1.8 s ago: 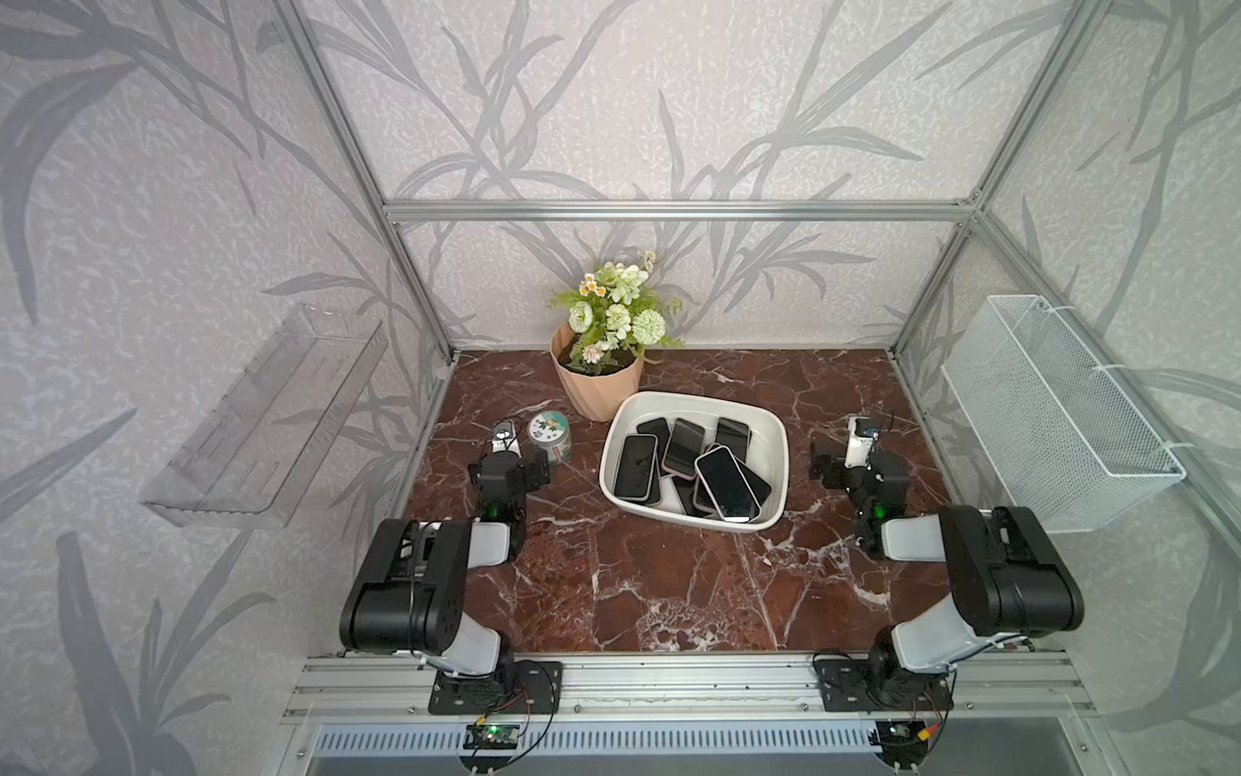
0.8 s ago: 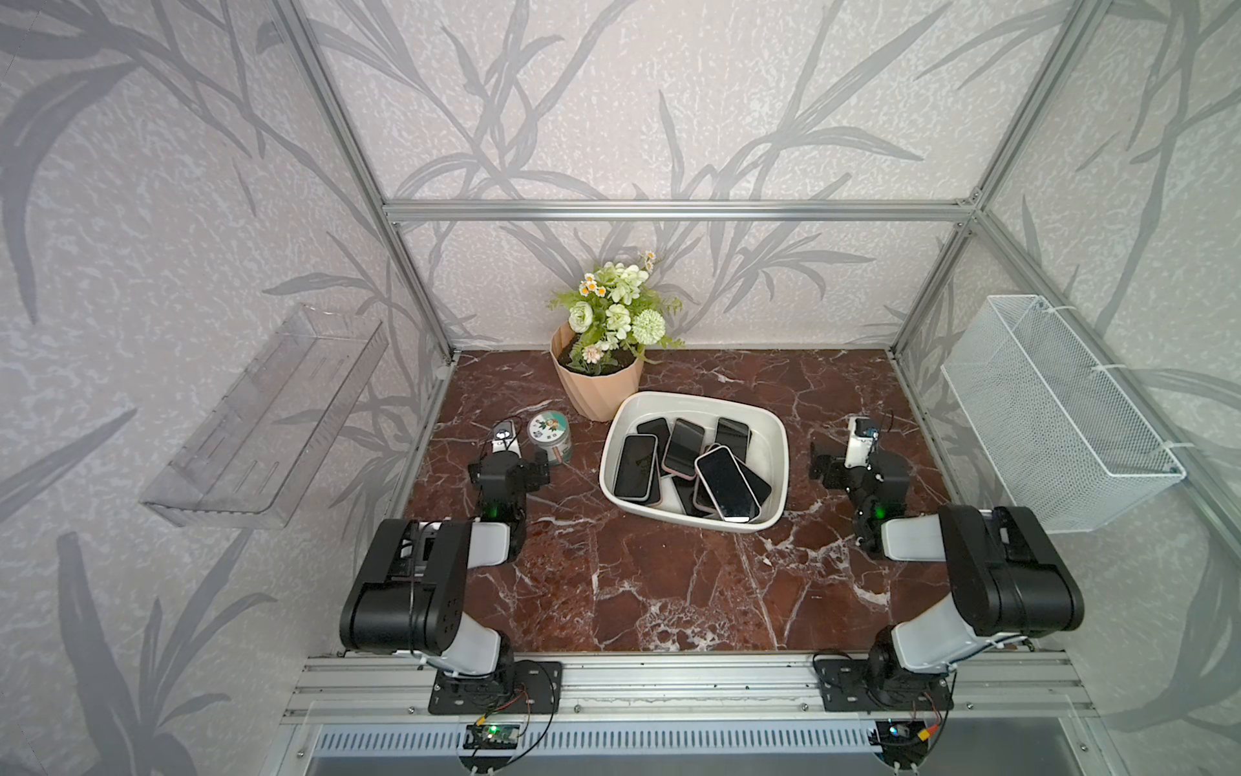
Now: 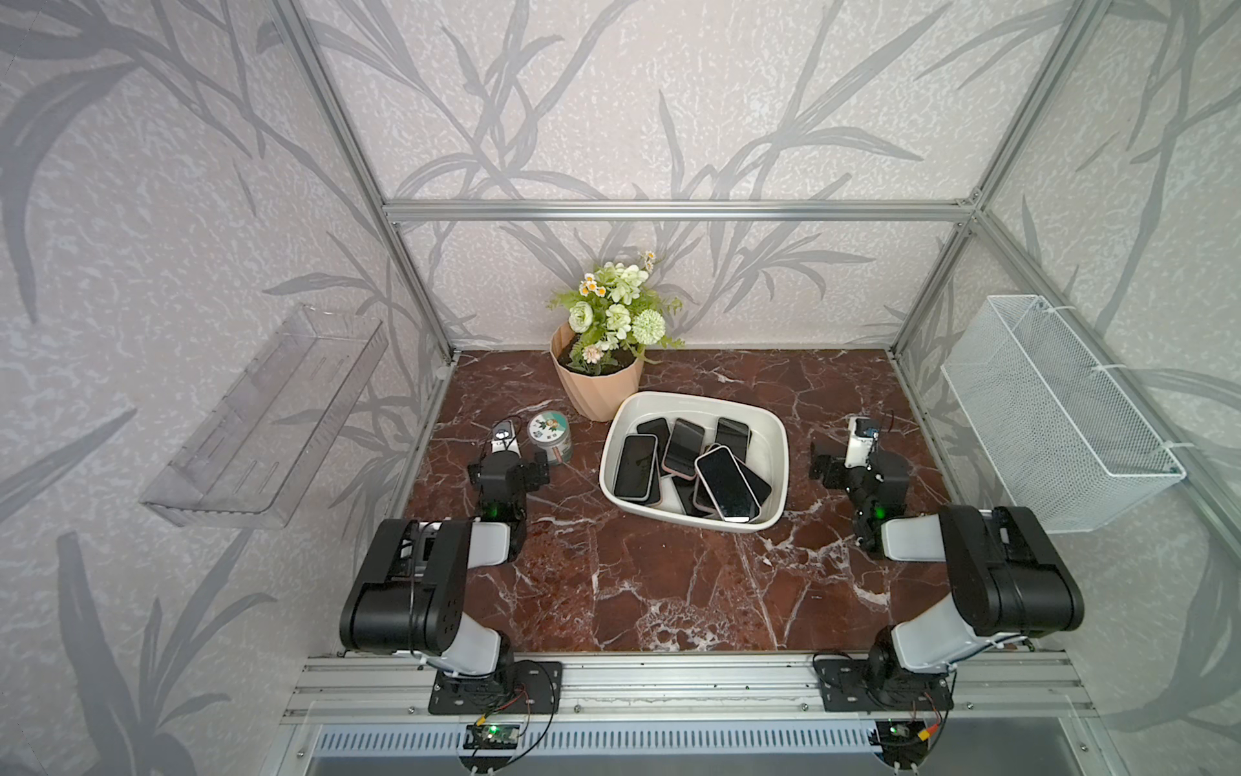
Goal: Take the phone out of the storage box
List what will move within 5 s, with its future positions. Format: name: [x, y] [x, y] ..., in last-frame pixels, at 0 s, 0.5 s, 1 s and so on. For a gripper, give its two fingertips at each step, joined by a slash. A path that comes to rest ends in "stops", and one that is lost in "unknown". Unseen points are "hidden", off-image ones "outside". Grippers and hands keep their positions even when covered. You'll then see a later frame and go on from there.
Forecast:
robot's left gripper: [484, 454]/[534, 447] [450, 433]/[503, 413] [505, 435]/[555, 416] [579, 469]/[630, 466] [622, 486]/[672, 489] [637, 484]/[687, 488] [622, 497]/[671, 501] [618, 501]/[666, 507] [612, 507]/[660, 513] stops
robot's right gripper: [813, 444]/[859, 446] [851, 420]/[899, 435] [826, 402]/[870, 418] [744, 476]/[791, 471] [724, 498]/[769, 485] [712, 503]/[755, 487] [704, 490]/[747, 473] [701, 492]/[743, 473] [705, 497]/[746, 477] [711, 494]/[747, 476] [714, 476]/[749, 462]

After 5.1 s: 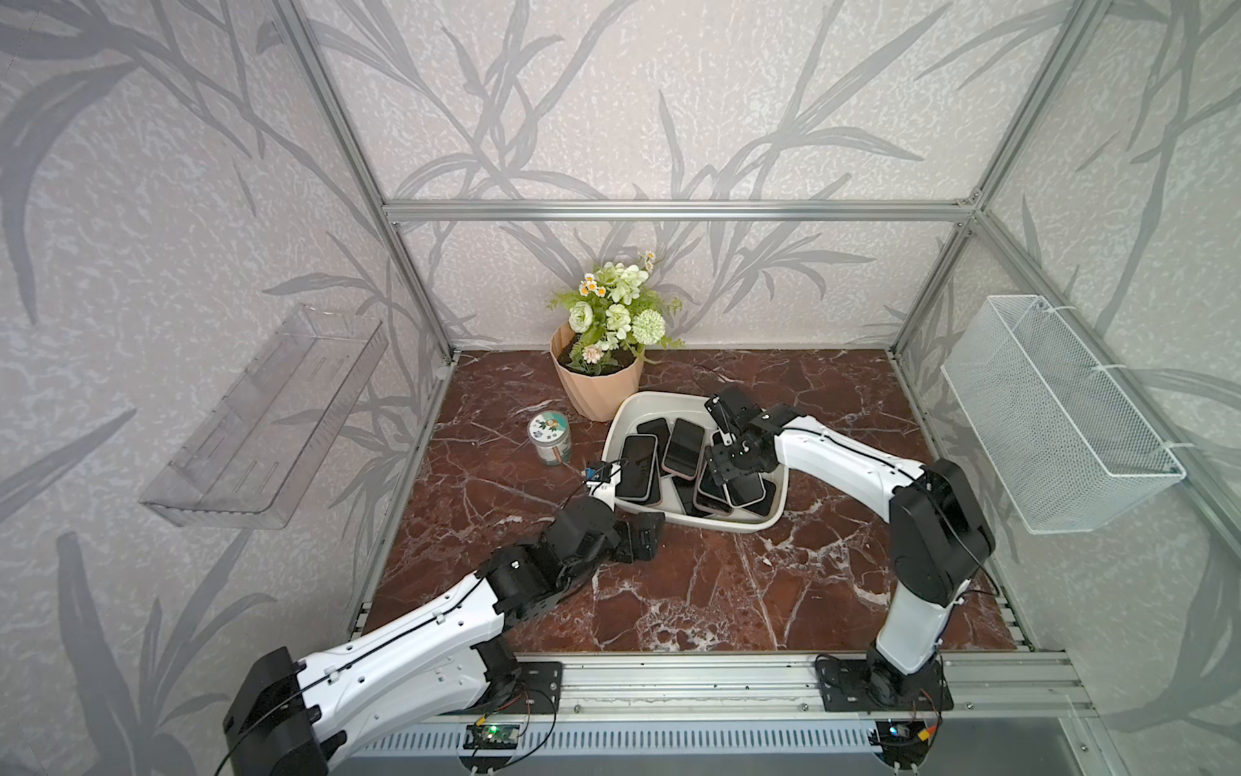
black phone with white rim: [737, 475] [745, 436] [754, 456] [742, 473] [737, 476] [716, 499] [683, 539] [660, 566] [662, 559] stops
robot's left gripper: [615, 511]/[663, 516] [628, 502]/[674, 513] [671, 494]/[714, 511] [714, 488]/[742, 499] [728, 492]/[734, 494] [697, 521]/[703, 523] [667, 574]/[672, 573] [649, 597]/[654, 595] [654, 585]/[659, 583] [663, 569]/[668, 567] [652, 575]/[675, 566]
robot's right gripper: [716, 469]/[752, 457] [723, 433]/[761, 431] [732, 450]/[769, 452] [721, 467]/[758, 470] [716, 466]/[753, 471] [735, 452]/[776, 464] [723, 489]/[756, 510] [691, 507]/[721, 535] [686, 498]/[713, 529] [704, 480]/[730, 512] [712, 477]/[738, 506]

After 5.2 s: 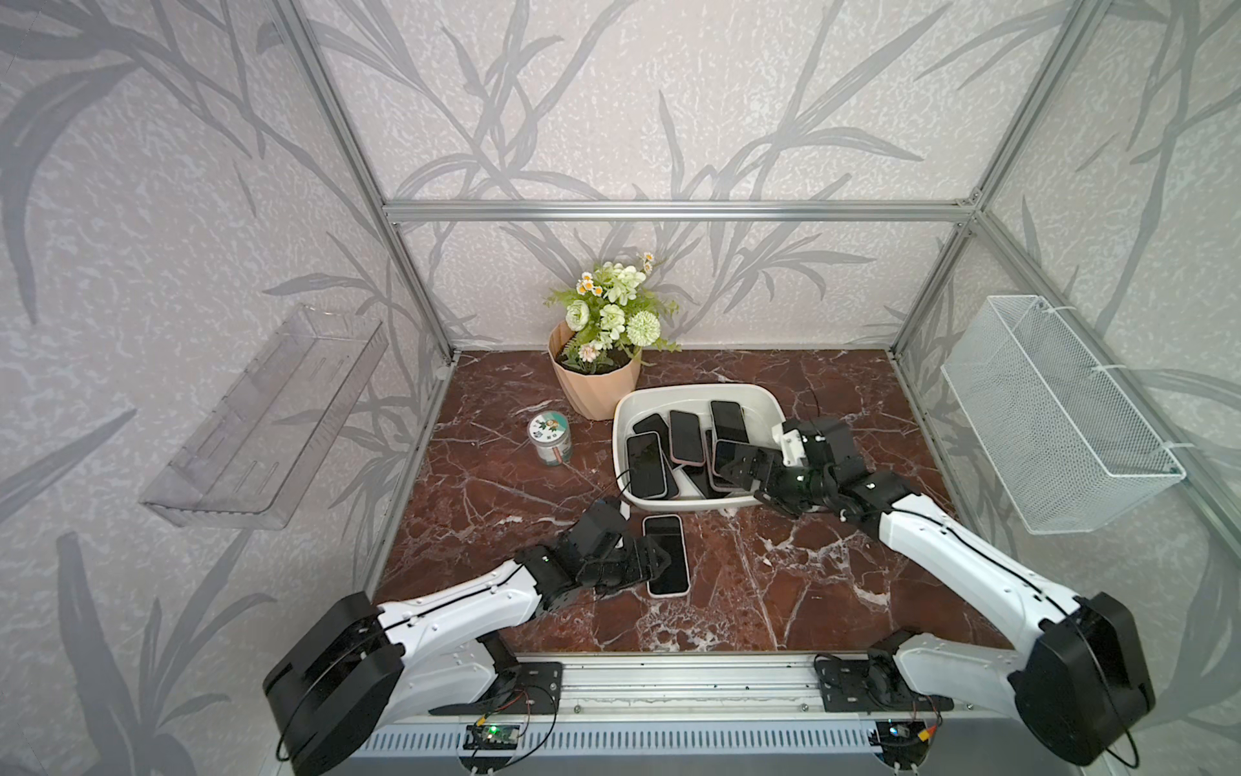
black phone with silver rim: [729, 425] [729, 425] [729, 425] [729, 425] [729, 425] [729, 425] [729, 424] [729, 419] [724, 394] [722, 408] [723, 429]
robot's left gripper: [640, 570]/[668, 559] [623, 531]/[665, 521] [607, 522]/[651, 513] stops
robot's right gripper: [722, 471]/[755, 494] [729, 439]/[775, 439] [697, 436]/[740, 433] [705, 417]/[747, 416] [707, 420]/[748, 419] [709, 427]/[747, 426] [711, 426]/[744, 426] [711, 413]/[743, 412] [706, 389]/[738, 388] [706, 415]/[739, 412] [702, 432]/[735, 430]

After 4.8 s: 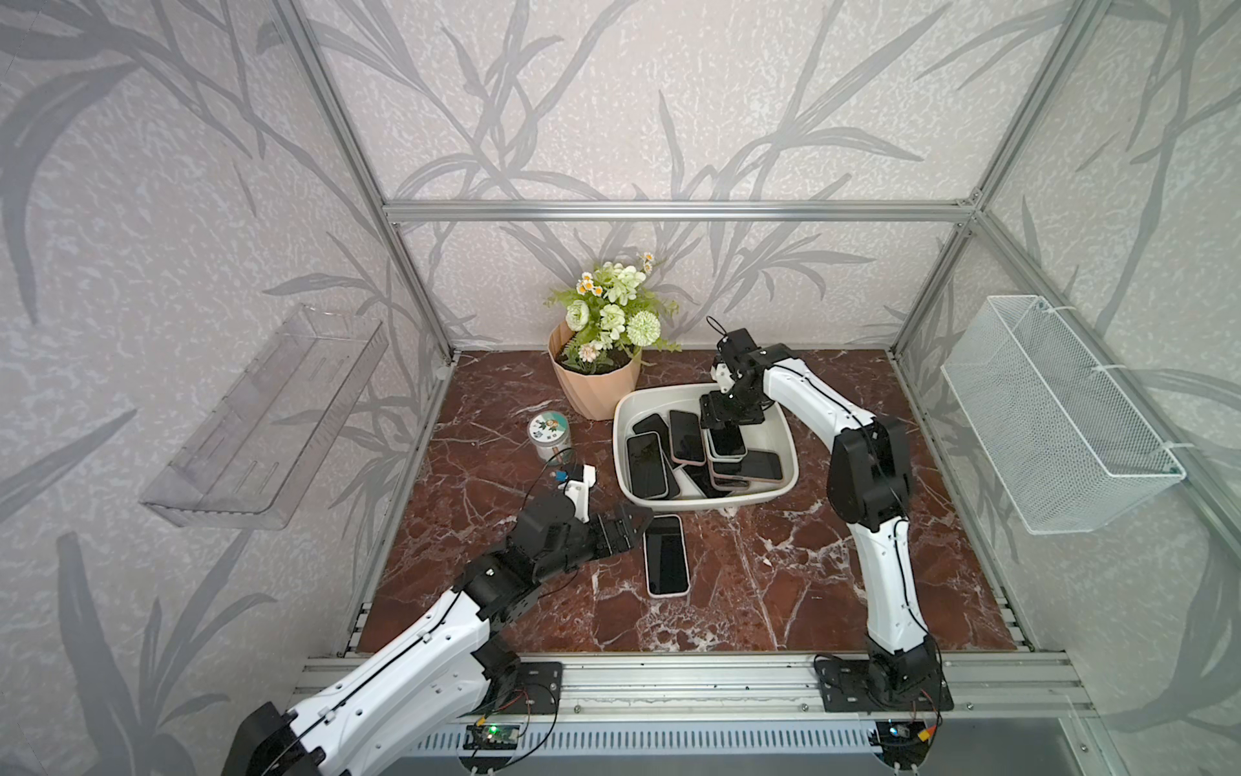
black phone with silver rim: [723, 429] [723, 428] [723, 424] [732, 427] [739, 487] [745, 547] [734, 554] [720, 549] [714, 551] [702, 551] [698, 551]
robot's left gripper: [615, 522]/[651, 512] [613, 522]/[649, 511] [612, 521]/[648, 510] [612, 522]/[647, 510] [631, 525]/[664, 513] [646, 532]/[680, 522] [641, 530]/[675, 519] stops
robot's right gripper: [701, 424]/[733, 422] [700, 436]/[737, 432] [703, 435]/[736, 431] [714, 421]/[749, 417] [727, 491]/[765, 486] [731, 561]/[767, 556] [716, 565]/[753, 562] [701, 557]/[738, 554] [691, 555]/[735, 551] [676, 552]/[719, 552] [703, 507]/[750, 502]

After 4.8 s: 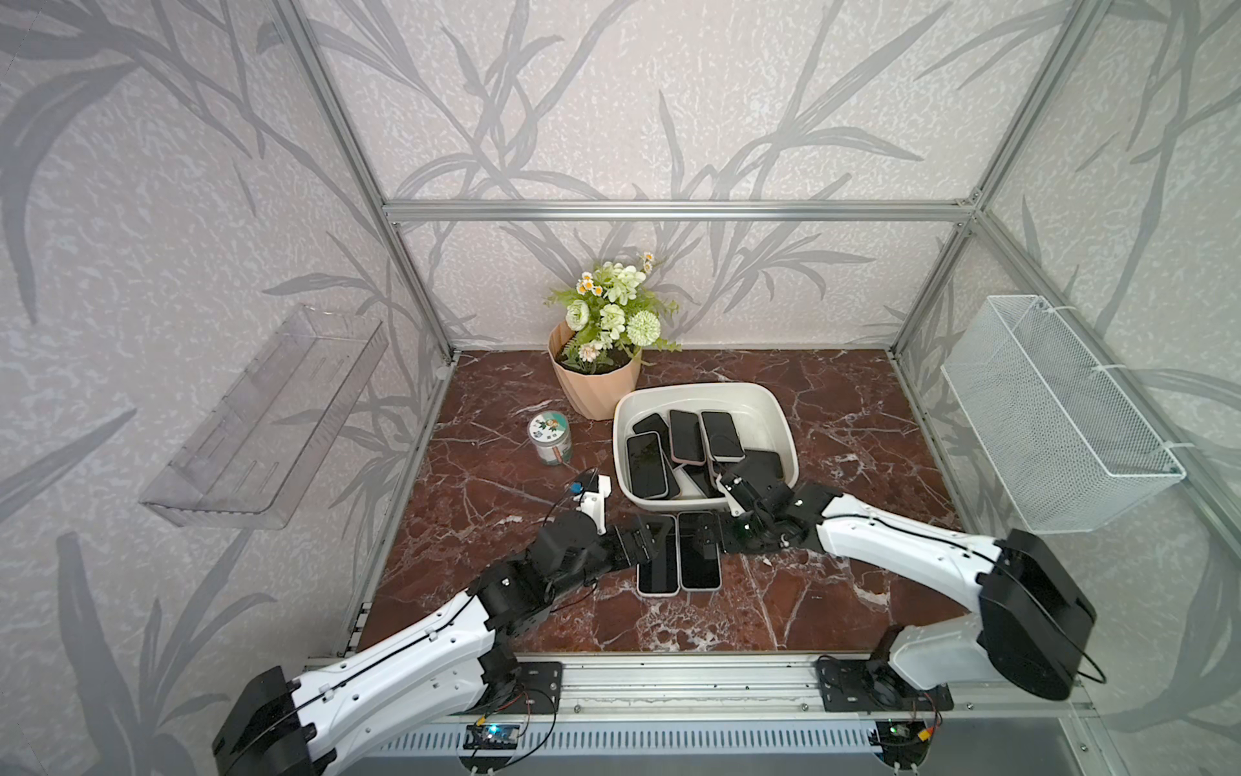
black phone with pale rim: [721, 436] [721, 436] [721, 436] [721, 436] [721, 436] [721, 436] [722, 435] [724, 430] [739, 445] [767, 509] [773, 550]
robot's left gripper: [633, 532]/[669, 521] [630, 527]/[665, 516] [620, 516]/[656, 505] [621, 505]/[669, 516] [625, 499]/[668, 529] [629, 495]/[672, 526] [627, 496]/[670, 527] [623, 496]/[667, 522] [637, 504]/[679, 517] [678, 530]/[719, 543] [674, 525]/[715, 537]
robot's right gripper: [694, 544]/[739, 542] [731, 442]/[779, 443] [702, 434]/[746, 432] [697, 430]/[739, 424] [702, 434]/[743, 430] [698, 429]/[736, 426] [702, 430]/[735, 427] [699, 421]/[733, 421] [712, 423]/[745, 428] [747, 493]/[782, 497] [745, 546]/[781, 548]

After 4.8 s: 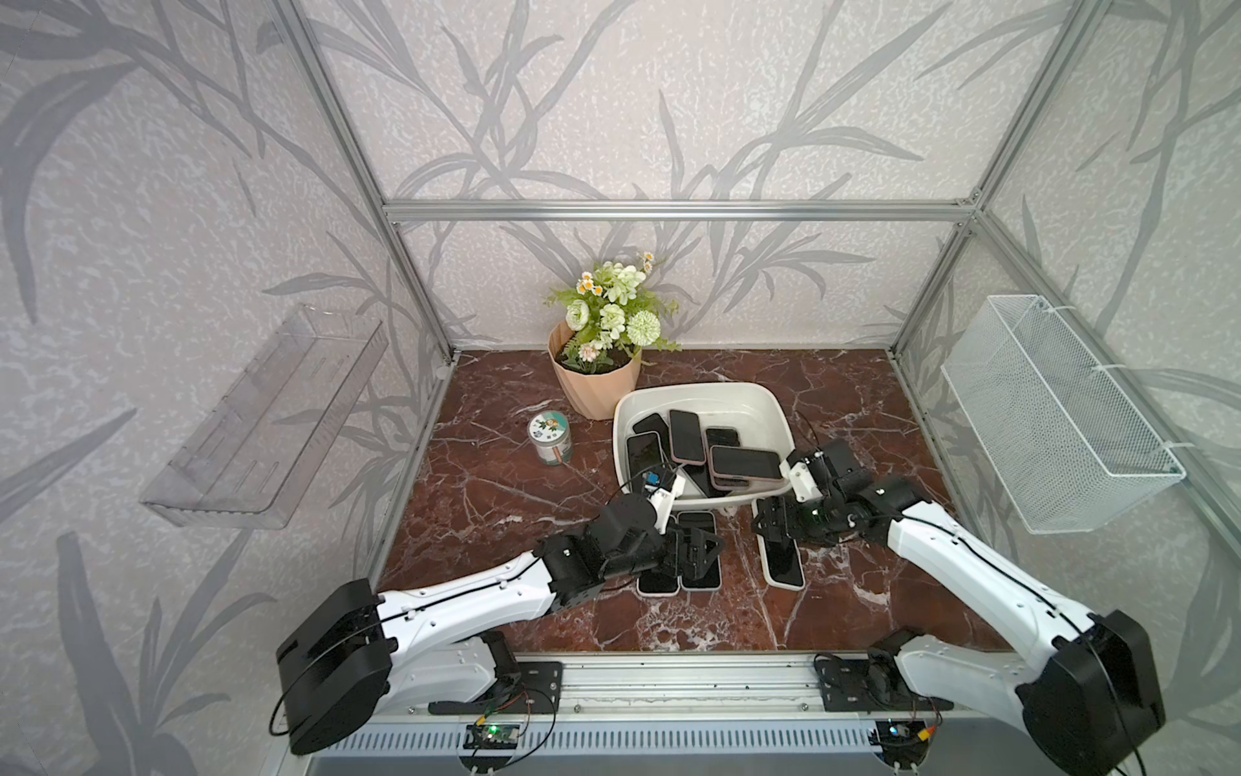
black phone with pale rim: [778, 549] [766, 551] [755, 553] [746, 555] [741, 557] stops
robot's left gripper: [681, 528]/[723, 542] [669, 522]/[711, 534] [654, 526]/[696, 537] [652, 524]/[695, 535] [652, 525]/[695, 536] [650, 526]/[693, 537] [641, 524]/[684, 535] [620, 521]/[665, 527] [597, 518]/[639, 512] stops
robot's right gripper: [752, 528]/[788, 533] [736, 549]/[773, 550] [730, 543]/[767, 544] [724, 540]/[765, 541] [720, 539]/[764, 547] [720, 558]/[761, 575] [729, 534]/[774, 543] [723, 466]/[768, 468] [680, 431]/[719, 435] [662, 416]/[699, 419] [663, 422]/[701, 424]

